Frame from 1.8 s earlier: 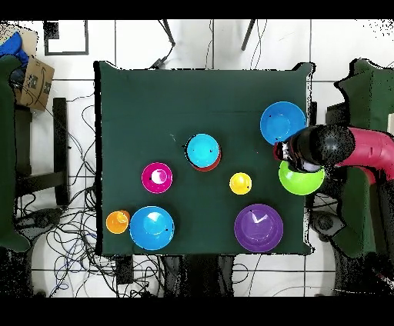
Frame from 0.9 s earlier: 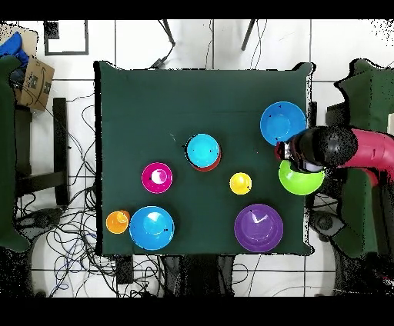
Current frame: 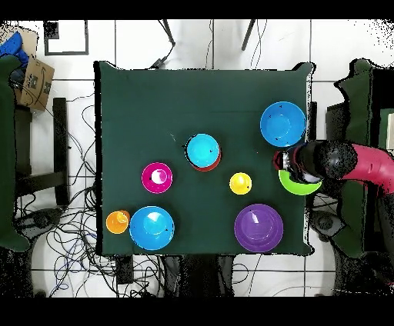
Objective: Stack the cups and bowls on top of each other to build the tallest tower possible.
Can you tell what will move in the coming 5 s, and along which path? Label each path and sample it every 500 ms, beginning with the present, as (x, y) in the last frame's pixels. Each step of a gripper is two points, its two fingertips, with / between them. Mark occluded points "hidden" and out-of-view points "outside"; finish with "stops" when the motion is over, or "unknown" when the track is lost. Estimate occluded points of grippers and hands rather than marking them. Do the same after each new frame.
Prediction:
gripper: (275, 160)/(287, 160) (269, 158)/(280, 157) (267, 152)/(278, 152) (268, 152)/(279, 151) (266, 157)/(277, 155) (271, 171)/(283, 170) (276, 179)/(288, 178) (273, 182)/(284, 182) (270, 183)/(281, 182) stops

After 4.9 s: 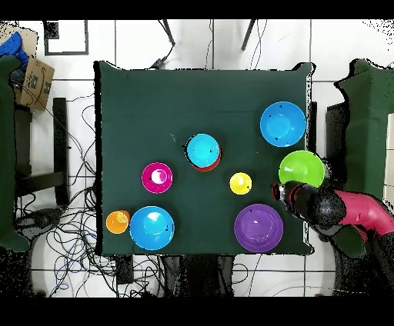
green bowl: (302, 173) (302, 177) (302, 178) (302, 178) (302, 178) (303, 177) (303, 177) (303, 177) (302, 177) (300, 181) (305, 181)

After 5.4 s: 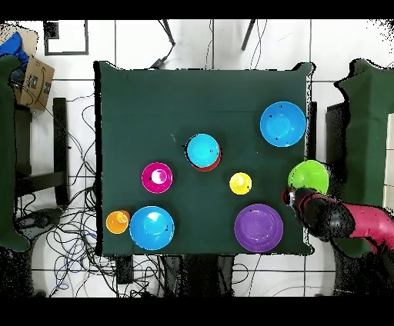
green bowl: (308, 181) (315, 188) (316, 189) (303, 176) (268, 160) (237, 158) (226, 168) (230, 172) (230, 170) (225, 165) (221, 160)
gripper: (288, 187)/(288, 187) (293, 192)/(293, 192) (295, 190)/(295, 190) (278, 177)/(278, 177) (233, 162)/(233, 162) (205, 159)/(205, 159) (197, 165)/(197, 165) (204, 167)/(204, 167) (204, 164)/(204, 164) (198, 159)/(198, 159) (195, 150)/(195, 150)

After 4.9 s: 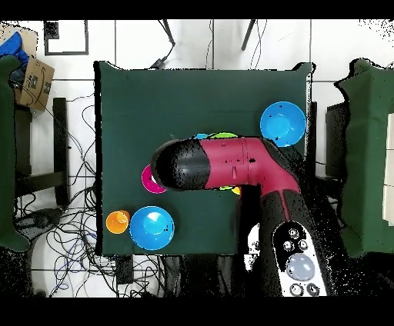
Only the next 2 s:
green bowl: (223, 161) (212, 156) (210, 160) (210, 159) (210, 154)
gripper: (195, 151)/(195, 151) (187, 149)/(187, 149) (187, 152)/(187, 152) (189, 149)/(189, 149) (190, 139)/(190, 139)

